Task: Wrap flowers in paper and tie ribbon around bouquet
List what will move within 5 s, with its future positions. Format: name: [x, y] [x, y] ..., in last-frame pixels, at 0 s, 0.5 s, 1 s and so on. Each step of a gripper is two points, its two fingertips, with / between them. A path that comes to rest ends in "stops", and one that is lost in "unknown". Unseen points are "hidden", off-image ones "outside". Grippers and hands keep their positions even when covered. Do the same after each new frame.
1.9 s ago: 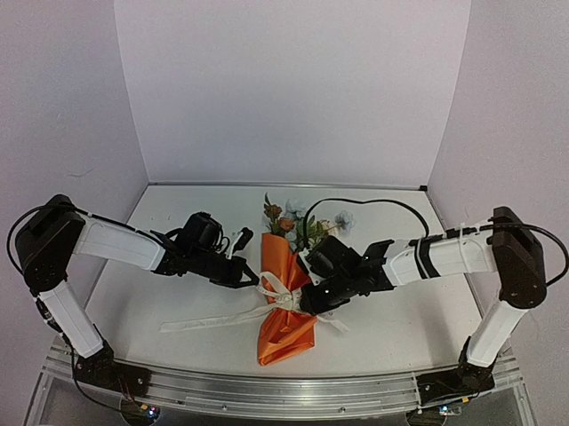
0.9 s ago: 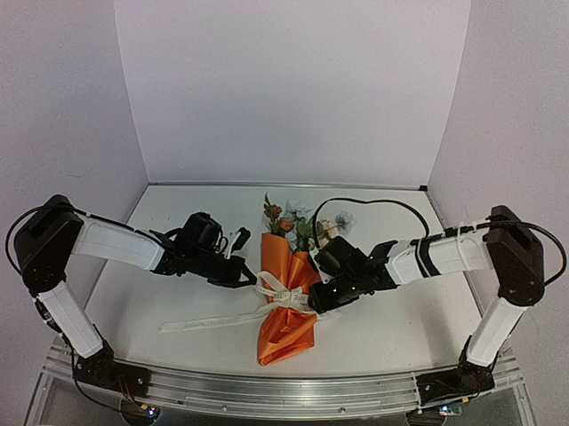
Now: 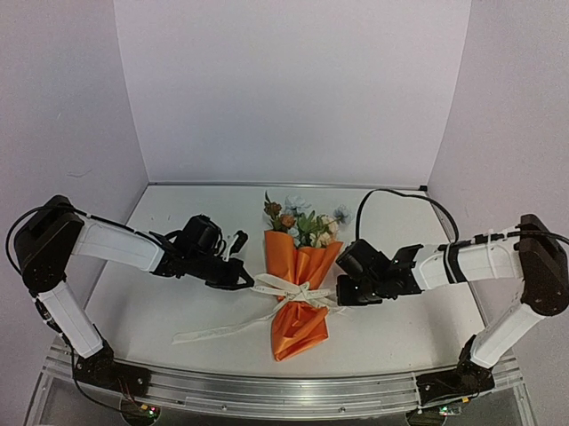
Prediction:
left gripper: [254, 282]/[253, 286] [255, 283]/[254, 287] [261, 280]/[260, 284] [269, 280]/[268, 284] [265, 280]/[264, 284] [257, 277]/[256, 281] [251, 275]/[250, 278] [249, 275]/[249, 278] [253, 270]/[252, 274] [256, 278]/[249, 286] [265, 285]/[256, 297]

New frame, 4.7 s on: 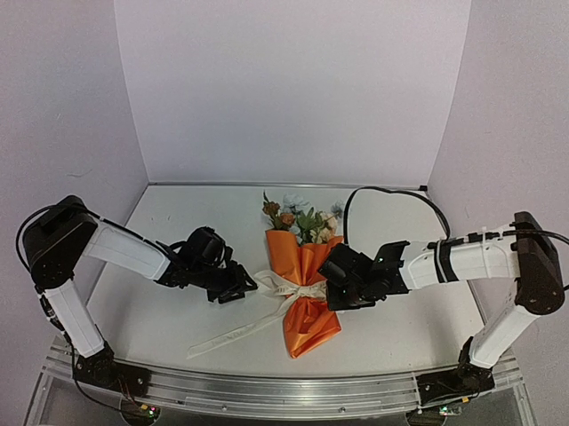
orange-wrapped flower bouquet: [305, 272] [305, 271] [306, 271] [306, 270] [305, 268] [301, 262] [298, 256] [292, 257] [285, 260] [282, 260] [280, 260]
cream ribbon: [276, 302] [277, 301] [278, 301] [279, 301] [276, 300] [269, 296] [264, 293] [258, 295] [253, 297] [248, 298] [246, 299]
left gripper: [257, 286]/[245, 296] [270, 284]/[263, 298] [282, 282]/[279, 298] [279, 280]/[277, 291] [268, 280]/[266, 286] [248, 278]/[246, 282] [235, 271]/[233, 275] [227, 272]/[225, 276] [221, 277]/[219, 281] [215, 278]/[214, 281] [212, 279]/[212, 283]
right gripper: [328, 298]/[328, 288] [330, 295]/[330, 287] [333, 293]/[333, 287] [333, 293]/[333, 287] [332, 287]/[332, 281] [331, 278]/[331, 274] [332, 279]/[332, 275] [330, 285]/[331, 280] [325, 289]/[325, 284] [321, 293]/[321, 288] [316, 297]/[316, 293]

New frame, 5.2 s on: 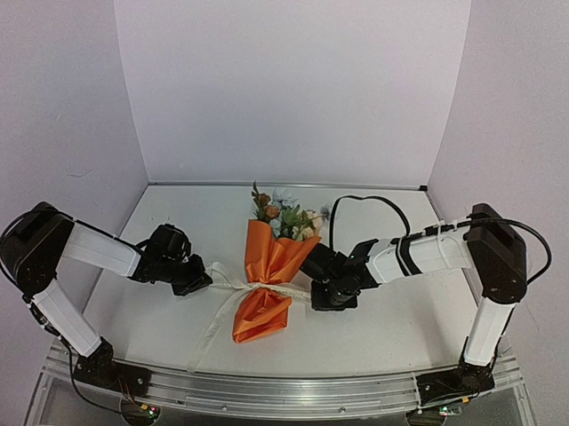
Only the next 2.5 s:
left gripper: [212, 280]/[212, 283] [211, 269]/[209, 273] [210, 270]/[208, 273] [210, 260]/[209, 265] [211, 220]/[211, 225] [212, 178]/[212, 184]
right gripper: [313, 298]/[313, 294] [307, 290]/[306, 285] [307, 289]/[306, 284] [306, 294]/[304, 281] [318, 269]/[316, 251] [340, 226]/[337, 214]

